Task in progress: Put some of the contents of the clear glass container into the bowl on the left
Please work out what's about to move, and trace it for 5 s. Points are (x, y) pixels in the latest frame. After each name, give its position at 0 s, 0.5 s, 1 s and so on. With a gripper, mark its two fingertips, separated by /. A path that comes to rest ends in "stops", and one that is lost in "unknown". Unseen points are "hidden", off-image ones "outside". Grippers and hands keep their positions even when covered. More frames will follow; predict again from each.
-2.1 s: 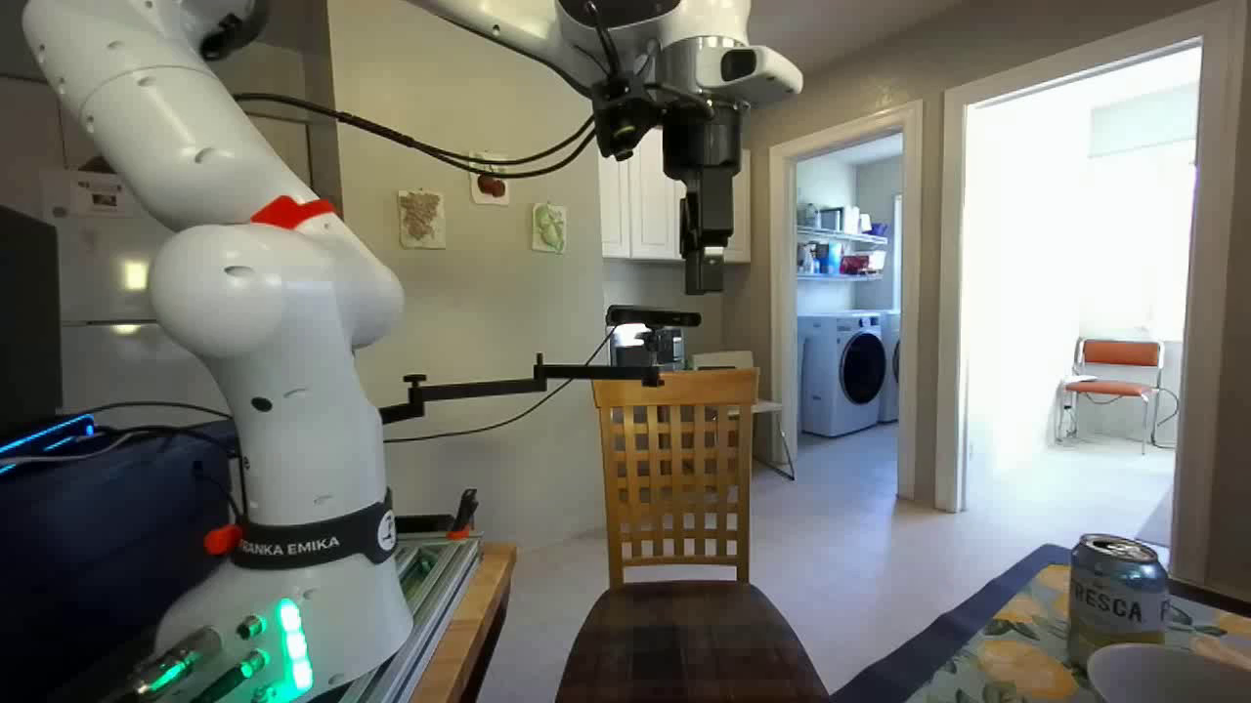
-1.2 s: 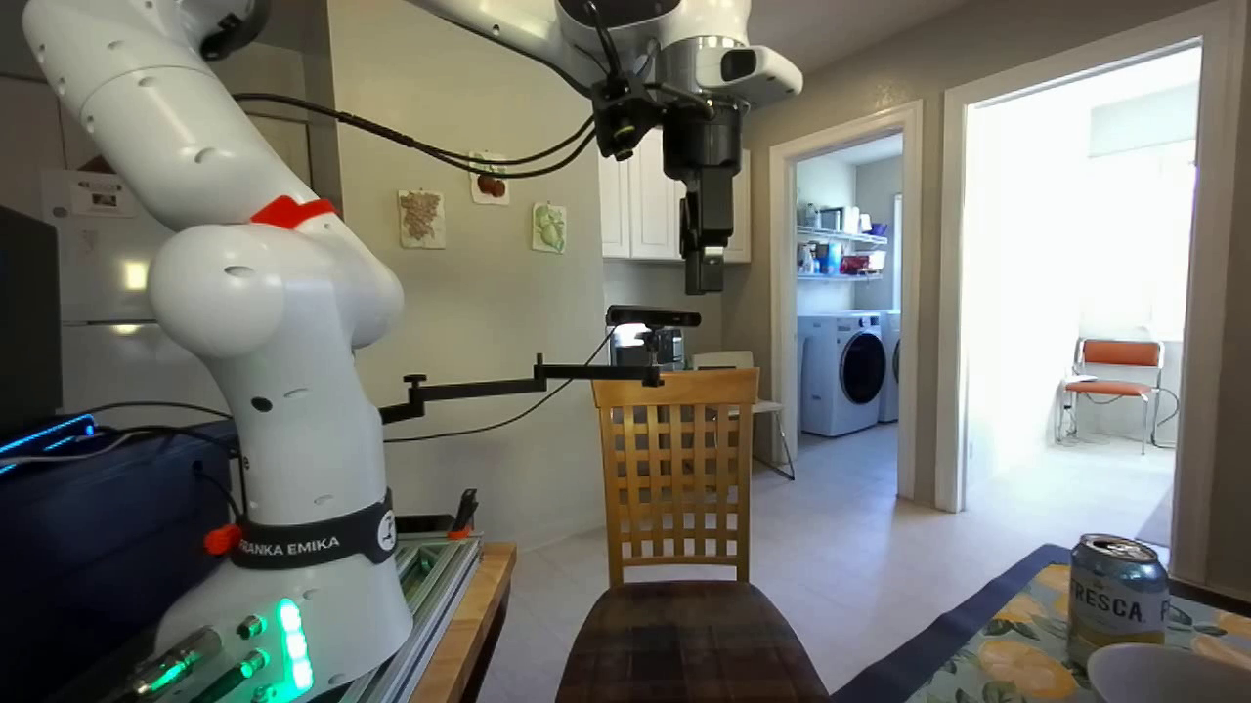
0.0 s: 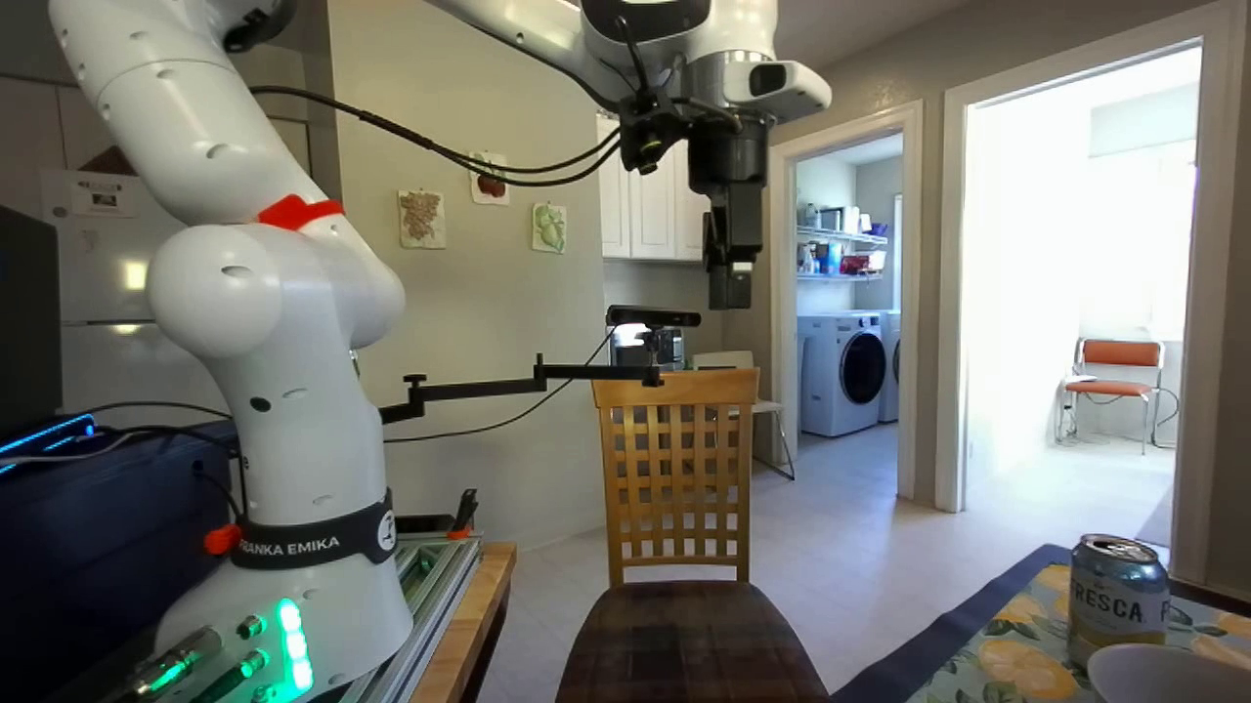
gripper: (740, 306)/(721, 309) (863, 361)/(832, 356) (980, 414)/(932, 400) (1024, 450)/(968, 431) (1057, 470)/(993, 446) outside/(1188, 581) outside/(1216, 701) outside/(1109, 688) outside/(1087, 674) outside outside

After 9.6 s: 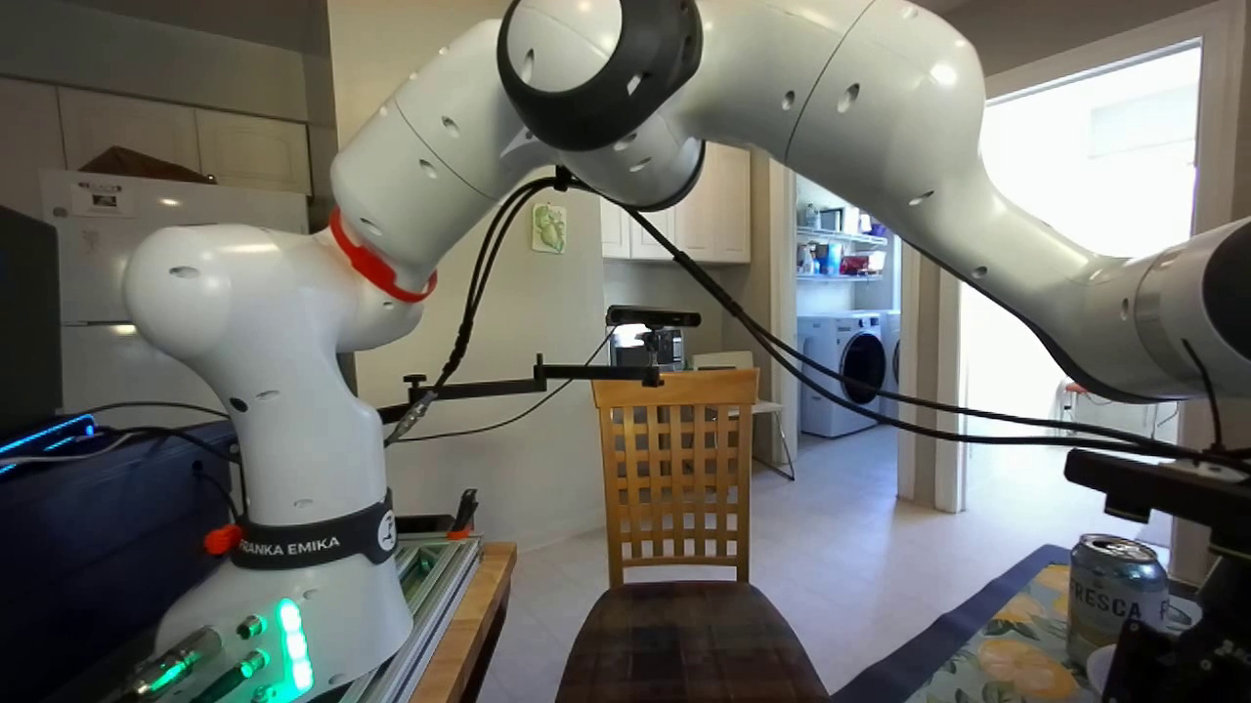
clear glass container: hidden (1222, 603) (1229, 535) (1238, 493) (1244, 487) (1249, 486) (1247, 459) (1247, 464) (1247, 469) hidden hidden
gripper: outside outside/(1192, 681) outside/(1216, 522) outside/(1220, 485) outside outside outside/(1248, 470) outside outside/(1245, 479) outside/(1221, 469) outside/(1183, 471)

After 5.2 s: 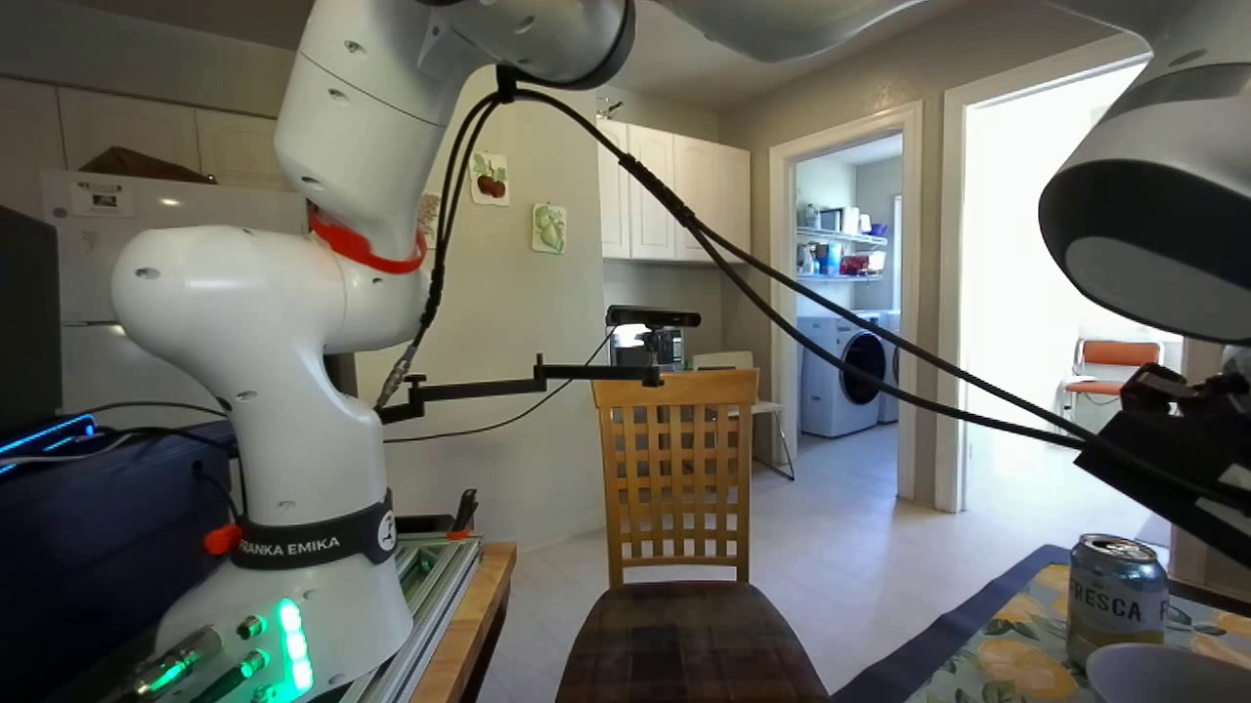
clear glass container: hidden hidden (1153, 416) (1164, 432) (1168, 442) (1169, 448) (1171, 455) (1200, 441) (1204, 444) (1205, 444) (1209, 429)
gripper: (1240, 510)/(1162, 468) (1226, 514)/(1150, 472) (1167, 451)/(1104, 415) (1176, 442)/(1110, 408) (1184, 482)/(1117, 447) (1177, 494)/(1113, 459) (1178, 491)/(1116, 457) (1214, 474)/(1149, 442) (1216, 483)/(1151, 450) (1211, 486)/(1147, 452) (1204, 467)/(1142, 435)

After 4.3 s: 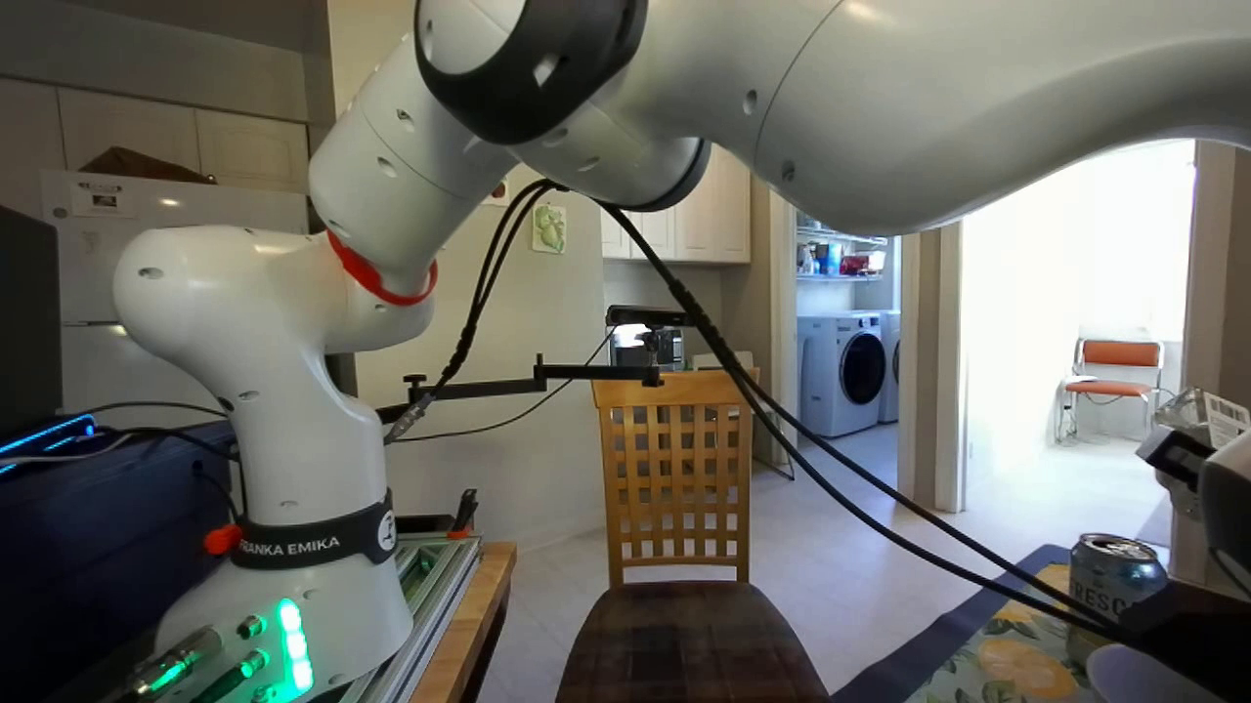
clear glass container: (1204, 449) (1208, 434) (1212, 419) (1216, 404) (1217, 404) (1228, 421) (1229, 420) (1225, 407) (1214, 391) (1212, 386) (1223, 406)
gripper: (1216, 490)/(1151, 456) (1199, 480)/(1137, 447) (1207, 429)/(1146, 401) (1218, 438)/(1155, 410) (1230, 456)/(1165, 426) (1240, 463)/(1175, 432) (1223, 437)/(1161, 410) (1229, 440)/(1166, 412) (1245, 461)/(1179, 430) (1217, 429)/(1157, 403) (1209, 417)/(1149, 392)

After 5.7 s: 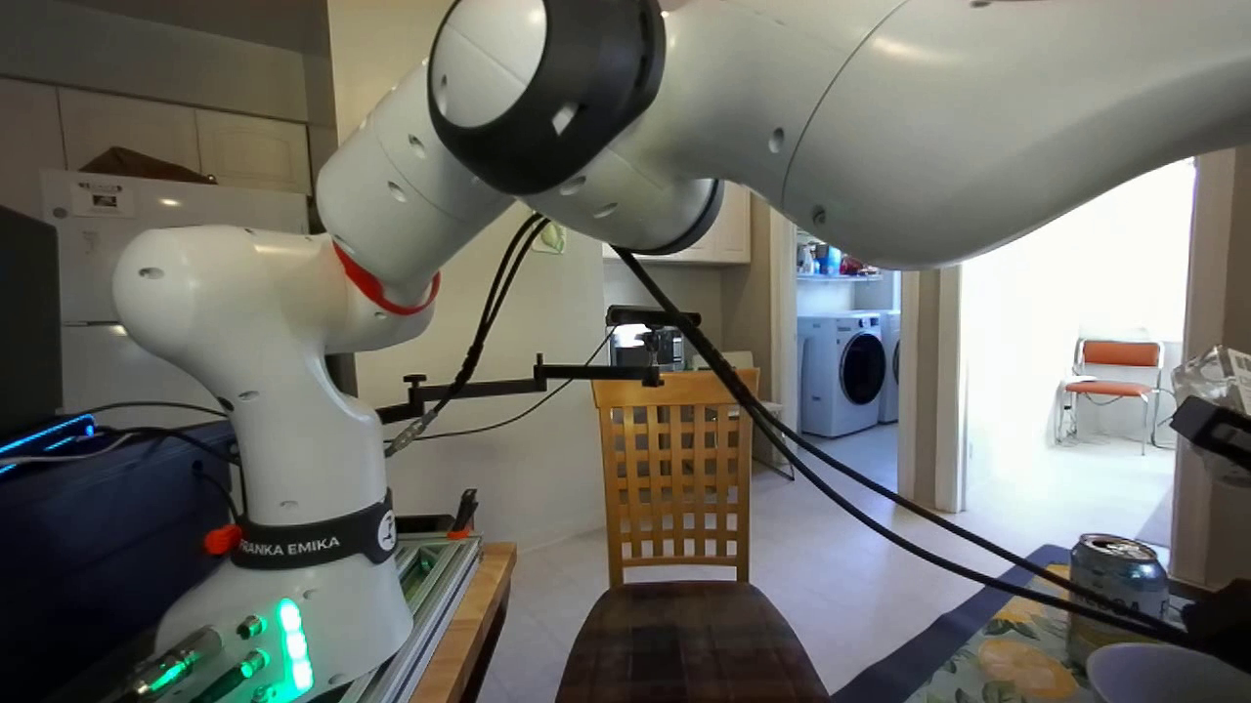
clear glass container: (1229, 410) (1217, 458) (1226, 465) hidden hidden hidden hidden hidden hidden hidden hidden
gripper: (1244, 448)/(1177, 420) (1233, 491)/(1165, 462) outside/(1186, 461) outside outside outside outside outside outside outside outside

